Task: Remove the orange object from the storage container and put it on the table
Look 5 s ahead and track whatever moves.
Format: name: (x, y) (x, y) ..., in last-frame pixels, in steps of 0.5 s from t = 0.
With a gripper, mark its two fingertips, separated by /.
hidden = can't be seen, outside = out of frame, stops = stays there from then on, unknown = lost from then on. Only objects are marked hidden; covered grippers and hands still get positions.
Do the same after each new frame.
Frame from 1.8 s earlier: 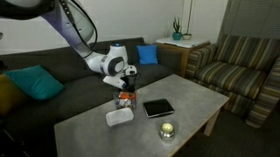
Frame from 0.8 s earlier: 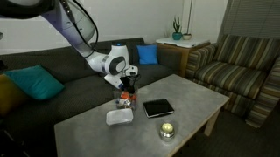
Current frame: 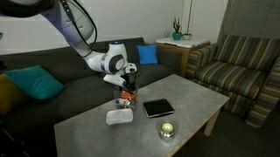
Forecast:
orange snack packet: (128, 96) (128, 96) (127, 97) (126, 97) (126, 97) (126, 97) (128, 95) (128, 92) (128, 89) (127, 87) (126, 90)
gripper: (132, 94)/(122, 90) (133, 91)/(121, 92) (132, 94)/(119, 97) (129, 94)/(120, 100) (126, 95)/(123, 99) (126, 96)/(124, 99) (128, 95)/(126, 97) (128, 89)/(126, 91) (128, 85)/(125, 87) (128, 83)/(125, 85) (127, 81)/(124, 83)

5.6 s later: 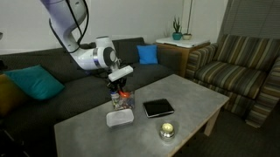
orange snack packet: (124, 94) (126, 94) (127, 94) (128, 95) (128, 95) (128, 95) (129, 95) (130, 94) (132, 90) (134, 85) (132, 87)
clear storage container: (123, 99) (124, 99) (125, 98) (126, 98) (125, 98) (125, 98) (126, 98) (127, 97) (129, 96) stops
gripper: (122, 92)/(119, 93) (127, 93)/(124, 95) (130, 89)/(124, 92) (130, 89)/(125, 92) (131, 89)/(122, 94) (131, 90)/(120, 95) (129, 93)/(123, 95) (128, 92)/(126, 93) (130, 88)/(128, 88) (131, 82)/(129, 83) (132, 80)/(130, 81)

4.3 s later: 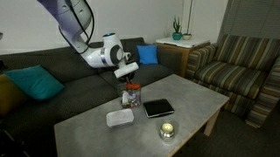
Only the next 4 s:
orange snack packet: (133, 86) (134, 82) (128, 102) (121, 124) (130, 134) (133, 129) (135, 126) (133, 129) (133, 129)
gripper: (131, 83)/(129, 84) (131, 79)/(129, 80) (130, 89)/(128, 90) (118, 120)/(115, 121) (127, 129)/(124, 130) (130, 125)/(128, 125) (132, 122)/(129, 122) (133, 119)/(125, 121) (134, 111)/(120, 115)

